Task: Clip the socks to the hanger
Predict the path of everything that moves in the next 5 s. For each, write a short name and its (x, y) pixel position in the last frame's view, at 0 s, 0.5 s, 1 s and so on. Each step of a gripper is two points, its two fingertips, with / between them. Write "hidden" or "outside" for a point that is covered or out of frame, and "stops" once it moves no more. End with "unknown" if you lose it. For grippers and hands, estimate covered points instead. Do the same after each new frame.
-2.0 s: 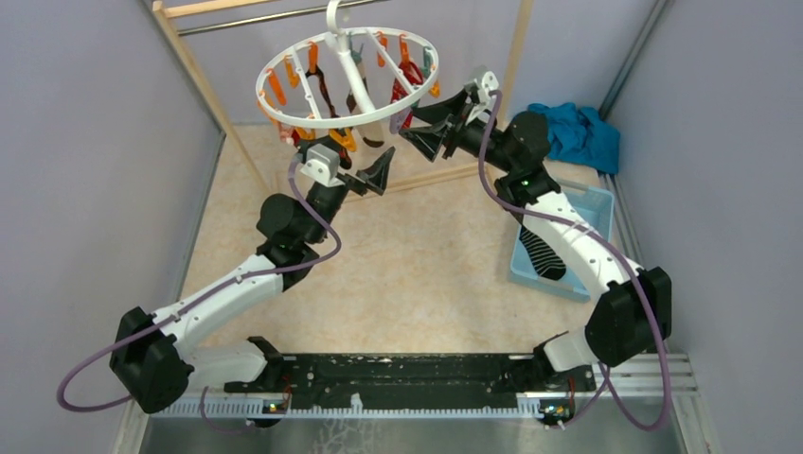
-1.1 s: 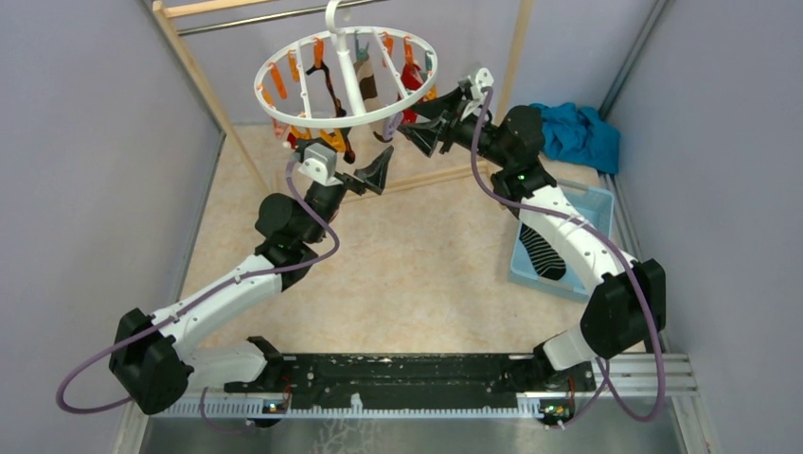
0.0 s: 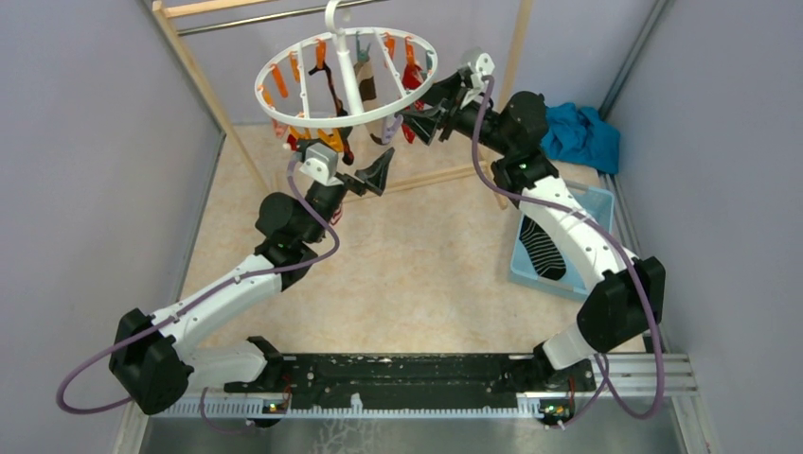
white round clip hanger: (345, 78) (344, 79) (345, 79) (351, 80) (349, 82) (356, 80) (367, 77) (358, 78) (357, 73) (367, 77) (370, 78)
robot's left gripper: (353, 126)/(392, 147) (352, 126)/(391, 147) (352, 126)/(391, 147) (367, 137)/(400, 162) (390, 132)/(405, 162) (384, 142)/(401, 170) (414, 192)/(424, 230) (411, 144)/(441, 183) (402, 113)/(441, 139) (391, 107)/(428, 122) (404, 105)/(430, 112)
robot's right gripper: (396, 111)/(409, 91) (396, 113)/(404, 100) (402, 114)/(404, 111) (406, 115)/(408, 110) (407, 115)/(409, 111) (407, 115)/(409, 110) (406, 115)/(409, 111) (405, 120)/(408, 116) (400, 132)/(403, 128) (408, 128)/(411, 123) (409, 128)/(412, 123)

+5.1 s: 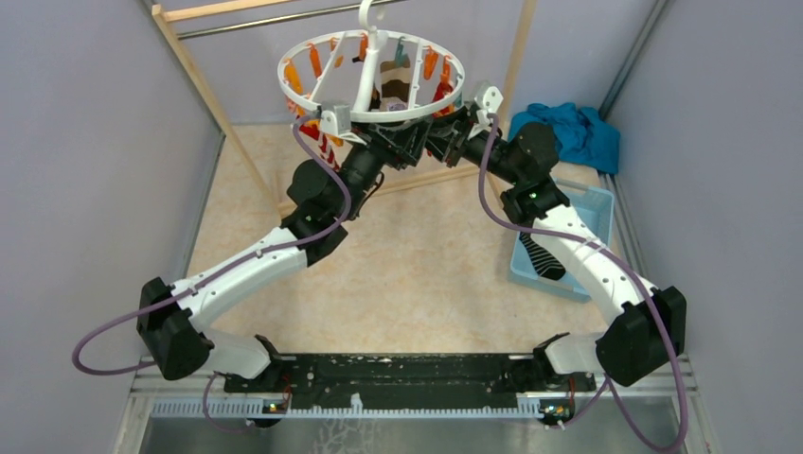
robot's left gripper: (407, 110)/(431, 115) (408, 118)/(424, 120) (411, 117)/(424, 119) (417, 115)/(417, 115) (416, 115)/(416, 115) (411, 114)/(411, 114) (410, 121)/(410, 121) stops
robot's right gripper: (410, 128)/(412, 123) (409, 129)/(412, 124) (408, 131)/(411, 126) (409, 130)/(412, 125) (423, 150)/(440, 128) (514, 164)/(542, 167) (546, 222)/(560, 235) (534, 239)/(544, 247) (548, 214)/(548, 214) (541, 197)/(556, 209) (537, 212)/(550, 223)

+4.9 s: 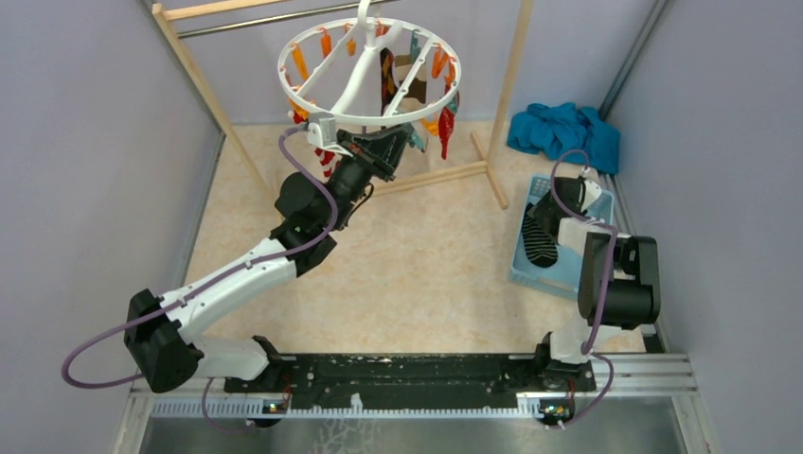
black sock with white stripes: (540, 235) (541, 232) (526, 191) (461, 183) (463, 239) stops
robot's right gripper: (537, 213)/(551, 225) (545, 218)/(546, 218) (549, 185)/(549, 185) (463, 168)/(464, 168) (464, 230)/(466, 230) (448, 228)/(466, 226) (449, 241)/(460, 239) (453, 231)/(459, 230) (446, 231)/(462, 229) (446, 237)/(461, 235) (458, 233)/(459, 233)

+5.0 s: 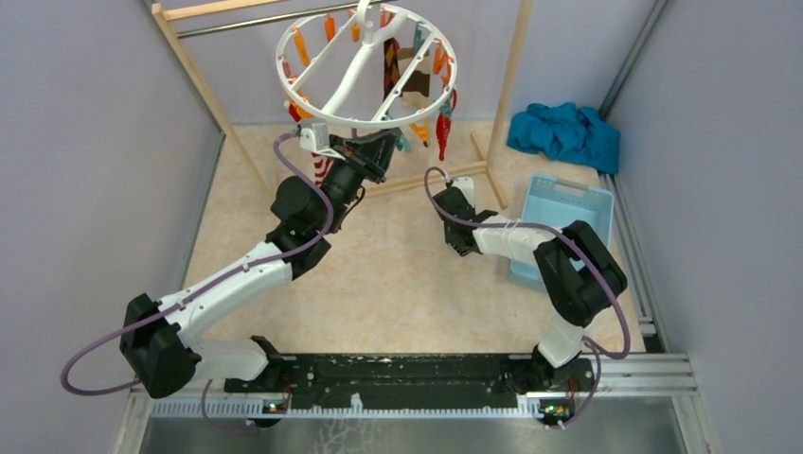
black sock with white stripes: (460, 242) (451, 222) (433, 212) (432, 179) (424, 175) (416, 173) (415, 178) (411, 177) stops
robot's right gripper: (458, 233)/(459, 232) (458, 207)/(459, 207) (436, 200)/(436, 200) (435, 167)/(436, 166) (425, 157)/(425, 156) (416, 157)/(417, 156) (412, 156)/(413, 156) (408, 156)/(409, 156) (403, 157)/(404, 156) (407, 149)/(408, 149) (407, 149)/(407, 149)

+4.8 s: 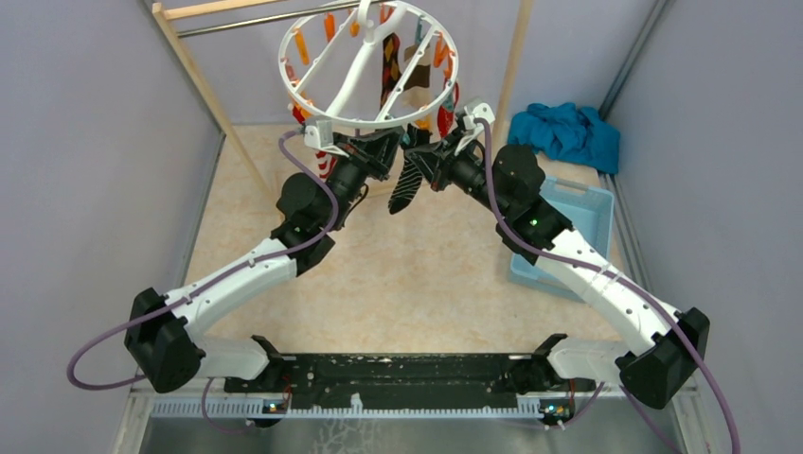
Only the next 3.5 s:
black sock with white stripes: (409, 172) (410, 170) (409, 169) (390, 157) (379, 154) (397, 147) (405, 158) (408, 164)
robot's left gripper: (399, 128)/(402, 128) (396, 127)/(401, 128) (390, 127)/(411, 131) (372, 135)/(402, 141) (347, 165)/(380, 166) (337, 203)/(371, 202) (331, 220)/(364, 217) (337, 224)/(371, 220)
robot's right gripper: (407, 149)/(407, 149) (407, 149)/(407, 149) (404, 144)/(404, 143) (397, 146)/(406, 140) (402, 154)/(424, 140) (451, 177)/(474, 171) (476, 195)/(498, 195) (476, 204)/(497, 205)

